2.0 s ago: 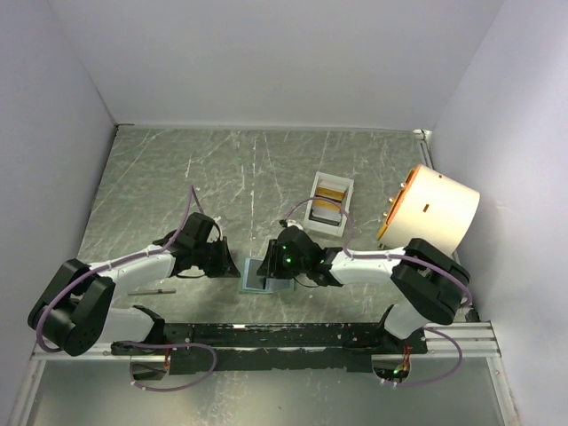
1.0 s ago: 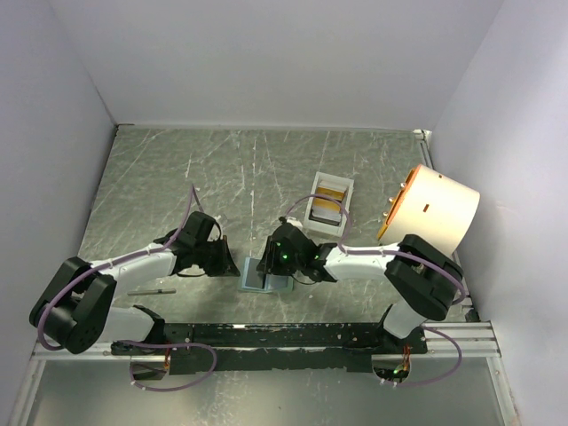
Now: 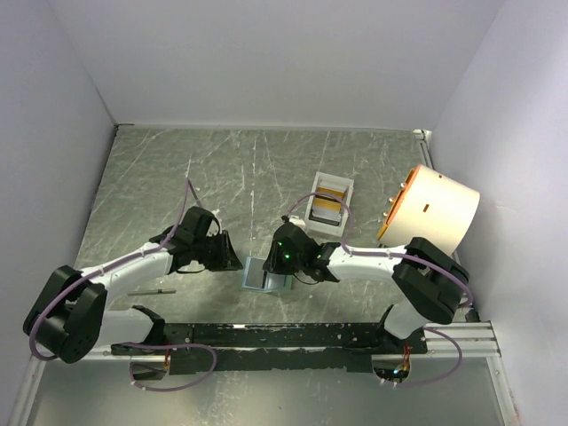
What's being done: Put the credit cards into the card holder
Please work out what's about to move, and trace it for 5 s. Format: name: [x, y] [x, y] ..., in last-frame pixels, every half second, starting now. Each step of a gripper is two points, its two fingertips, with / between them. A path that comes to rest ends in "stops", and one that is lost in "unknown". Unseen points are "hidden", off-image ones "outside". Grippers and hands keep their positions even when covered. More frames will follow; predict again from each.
robot's left gripper: [238, 268]/[242, 267] [243, 264]/[249, 262] [243, 266]/[250, 264] [245, 268]/[252, 265] [247, 269]/[253, 267] [249, 271]/[255, 268] [252, 269]/[258, 267] stops

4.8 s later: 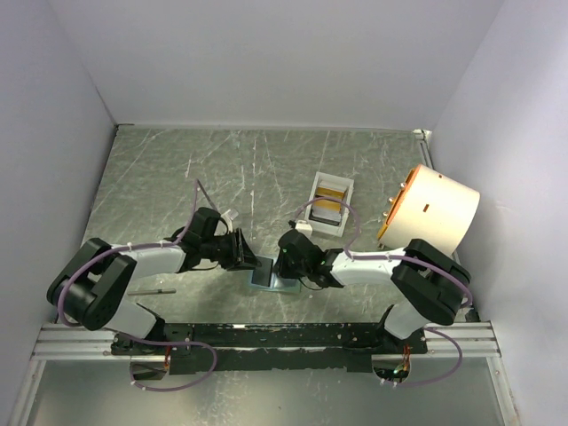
dark gray credit card: [263, 272] [262, 272] [262, 272] [262, 272] [261, 272] [265, 273] [278, 273] stops
robot's left gripper: [255, 267]/[261, 265] [250, 265]/[257, 263] [250, 267]/[257, 264] [249, 267]/[256, 264] [251, 267]/[258, 264] [257, 268]/[264, 265] [268, 272]/[276, 269] [275, 273]/[282, 271] [258, 257]/[267, 257] [231, 240]/[242, 242] [221, 243]/[233, 245]
robot's right gripper: [274, 270]/[276, 270] [274, 270]/[276, 270] [273, 271]/[276, 271] [272, 272]/[275, 272] [271, 272]/[273, 272] [271, 271]/[275, 271] [295, 247]/[303, 248] [308, 230]/[318, 230] [319, 201]/[332, 198] [330, 201]/[340, 194] [330, 194]/[337, 186]

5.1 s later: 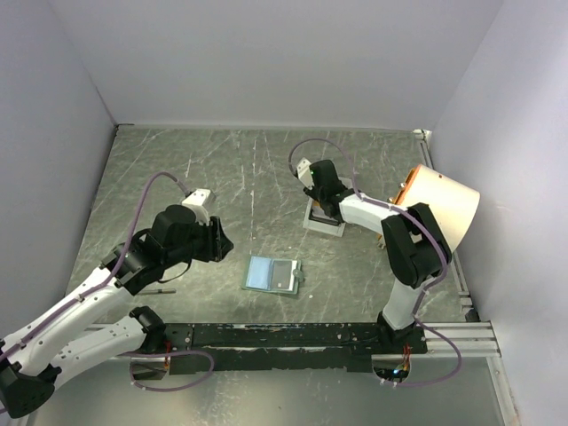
white card tray: [328, 205] [328, 205] [328, 205] [328, 204] [328, 202] [329, 195] stops
gold credit card: [328, 203] [328, 203] [328, 203] [328, 203] [328, 200] hidden [326, 188] [318, 183] [304, 221] [281, 259] [277, 271]
robot's left gripper: [221, 242]/[233, 244] [220, 242]/[232, 244] [220, 242]/[232, 244] [220, 242]/[232, 244] [220, 241]/[232, 244] [220, 242]/[232, 244] [224, 254]/[234, 254] [235, 270]/[237, 270] [243, 274]/[243, 274] [243, 283]/[243, 283] [245, 286]/[245, 286]
robot's right gripper: [329, 196]/[336, 188] [333, 193]/[338, 187] [334, 193]/[338, 187] [336, 192]/[340, 187] [339, 189]/[341, 186] [340, 185]/[341, 184] [337, 180]/[338, 179] [322, 187]/[323, 186] [305, 230]/[306, 230] [278, 268]/[279, 268] [282, 275]/[283, 275]

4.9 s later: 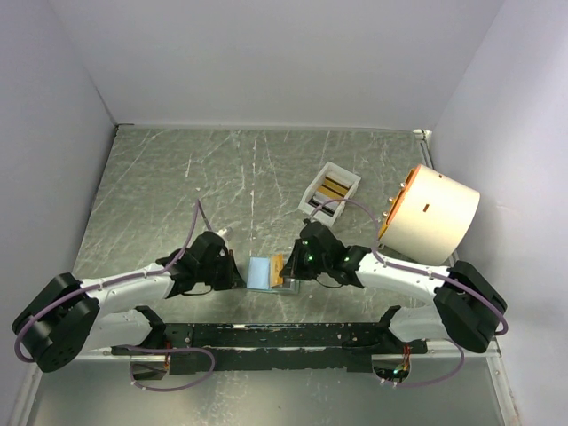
gold credit card: [277, 271] [277, 272] [275, 273] [275, 275] [272, 275] [269, 274] [267, 274] [266, 274] [266, 274] [261, 274] [259, 274]
robot's right gripper: [281, 274]/[282, 274] [282, 277]/[283, 277] [281, 279]/[282, 279] [281, 280]/[282, 281] [280, 280]/[281, 280] [277, 279]/[278, 279] [272, 279]/[273, 279] [268, 276]/[279, 279] [266, 276]/[277, 278] [261, 279]/[268, 279] [262, 276]/[271, 275]

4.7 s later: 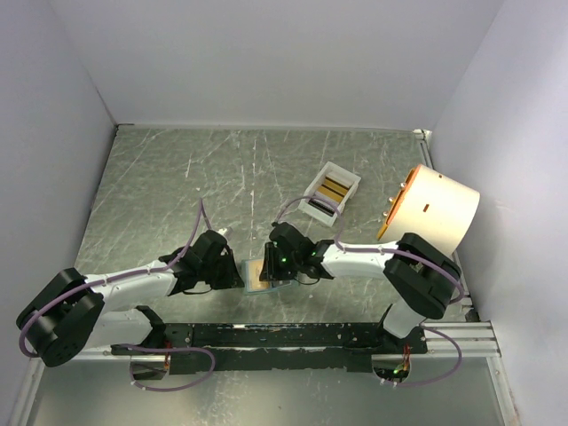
robot's left gripper: [244, 284]/[244, 284] [243, 275]/[249, 274] [231, 254]/[255, 253] [217, 241]/[243, 248] [213, 238]/[239, 245] stops
robot's right gripper: [260, 279]/[267, 279] [261, 264]/[271, 263] [283, 209]/[295, 207] [324, 177]/[335, 173] [333, 185]/[342, 179] [337, 183]/[344, 178] [340, 181]/[343, 178] [341, 179]/[342, 178] [341, 175]/[342, 174] stops

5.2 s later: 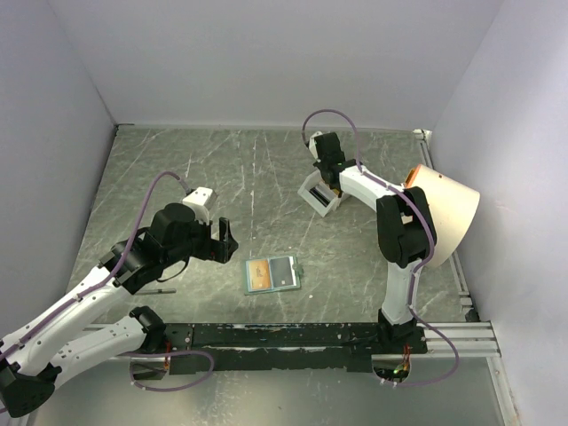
gold card with black stripe: [333, 185] [333, 185] [333, 184] [333, 183] [335, 181] [338, 176] [317, 175] [296, 196] [275, 219] [258, 240] [249, 258]
robot's left gripper: [210, 237]/[237, 244] [210, 237]/[237, 244] [210, 237]/[237, 244] [210, 237]/[237, 244] [210, 237]/[237, 244] [215, 240]/[240, 245] [236, 247]/[256, 246] [251, 233]/[263, 229] [258, 226]/[261, 225] [255, 232]/[255, 232] [246, 253]/[246, 253]
robot's right gripper: [342, 173]/[344, 172] [342, 172]/[343, 171] [341, 170]/[342, 169] [342, 170]/[343, 170] [341, 171]/[342, 170] [341, 162]/[342, 161] [320, 174]/[321, 174] [287, 209]/[287, 209] [275, 229]/[275, 229] [277, 234]/[282, 234] [281, 260]/[293, 260]

